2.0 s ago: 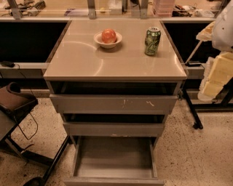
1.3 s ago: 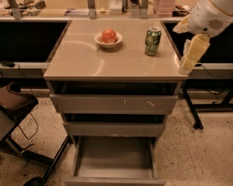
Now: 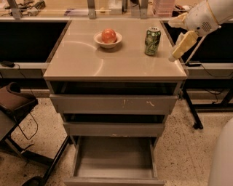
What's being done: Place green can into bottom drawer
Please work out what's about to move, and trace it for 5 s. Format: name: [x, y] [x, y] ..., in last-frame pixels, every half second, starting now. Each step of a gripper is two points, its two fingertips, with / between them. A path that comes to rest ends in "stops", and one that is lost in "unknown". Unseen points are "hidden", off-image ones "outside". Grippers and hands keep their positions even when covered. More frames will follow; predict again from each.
robot gripper: [171, 59]/[169, 23] [165, 44]/[173, 8] [160, 41]/[170, 6] [154, 43]/[165, 10] [147, 45]/[158, 15] [147, 48]/[157, 21] [146, 52]/[156, 30] [145, 54]/[156, 35] [145, 54]/[156, 35] [145, 50]/[152, 37] [147, 49]/[153, 38]

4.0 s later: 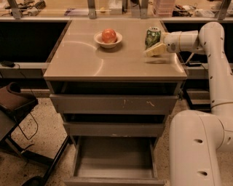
green can: [153, 41] [153, 41] [155, 42] [166, 42] [191, 41] [208, 44] [207, 50] [205, 55] [204, 61] [203, 68] [196, 88]
robot gripper: [145, 54]/[156, 35] [145, 50]/[152, 37] [147, 49]/[153, 38] [157, 49]/[164, 38] [179, 48]/[187, 38] [195, 52]/[203, 42] [193, 59]/[202, 48] [190, 64]/[200, 52] [189, 71]/[199, 60] [188, 79]/[199, 67] [181, 98]/[193, 87]

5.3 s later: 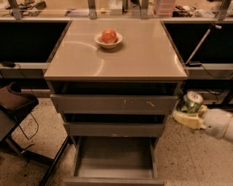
green can: [189, 106] [161, 138] [150, 151] [145, 156] [141, 155] [137, 153] [135, 153] [133, 156] [131, 161] stops
robot gripper: [174, 115]/[187, 104] [151, 144]/[161, 135] [141, 158]/[151, 149] [137, 164]/[146, 155] [134, 161]/[143, 153] [131, 158]/[140, 150] [129, 157]/[139, 150] [128, 162]/[137, 154] [126, 167]/[135, 159] stops

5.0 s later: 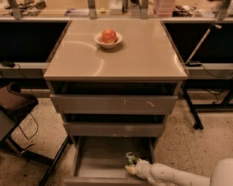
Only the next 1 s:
robot gripper: [126, 167]/[135, 159] [125, 168]/[136, 158] [123, 172]/[141, 155]

